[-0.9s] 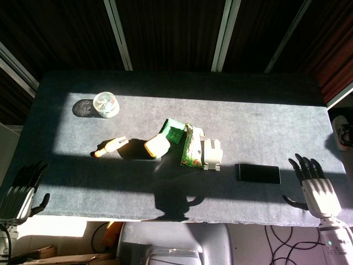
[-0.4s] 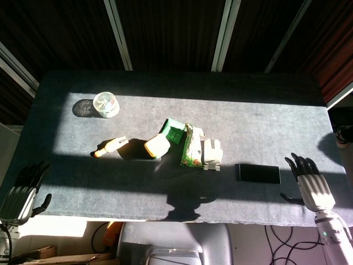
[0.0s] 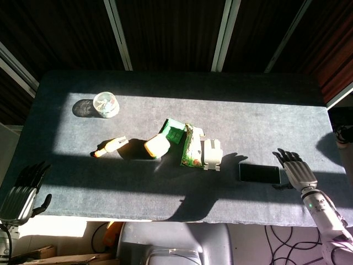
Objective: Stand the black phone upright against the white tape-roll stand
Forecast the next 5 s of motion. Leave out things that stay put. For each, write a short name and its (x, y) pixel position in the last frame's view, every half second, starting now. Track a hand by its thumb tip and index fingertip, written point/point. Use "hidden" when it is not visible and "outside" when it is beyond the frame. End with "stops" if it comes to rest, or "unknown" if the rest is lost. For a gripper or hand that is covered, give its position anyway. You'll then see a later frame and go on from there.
black phone: (260, 174) (260, 174) (260, 174) (260, 174) (260, 174) (261, 175) (263, 173) (263, 165) (256, 153) (227, 147) (221, 148)
right robot hand: (272, 185)/(273, 152) (263, 185)/(261, 161) (260, 186)/(258, 164) (260, 186)/(258, 164) (260, 186)/(259, 164) (261, 186)/(261, 164) (262, 185)/(263, 162) (263, 177)/(261, 154) (259, 164)/(249, 144) (236, 149)/(220, 134) (231, 149)/(212, 136)

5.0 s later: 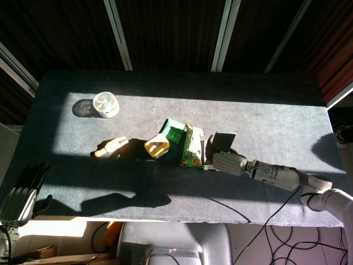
black phone: (221, 148) (222, 146) (218, 149) (217, 151) stops
right robot hand: (231, 149)/(212, 136) (232, 147)/(213, 134) (228, 150)/(209, 137) (227, 152)/(207, 139) (225, 154)/(206, 141) (226, 153)/(206, 139) (226, 153)/(205, 139) (227, 154)/(201, 139) (225, 156)/(196, 141) (218, 161)/(200, 149) (251, 179)/(252, 154)

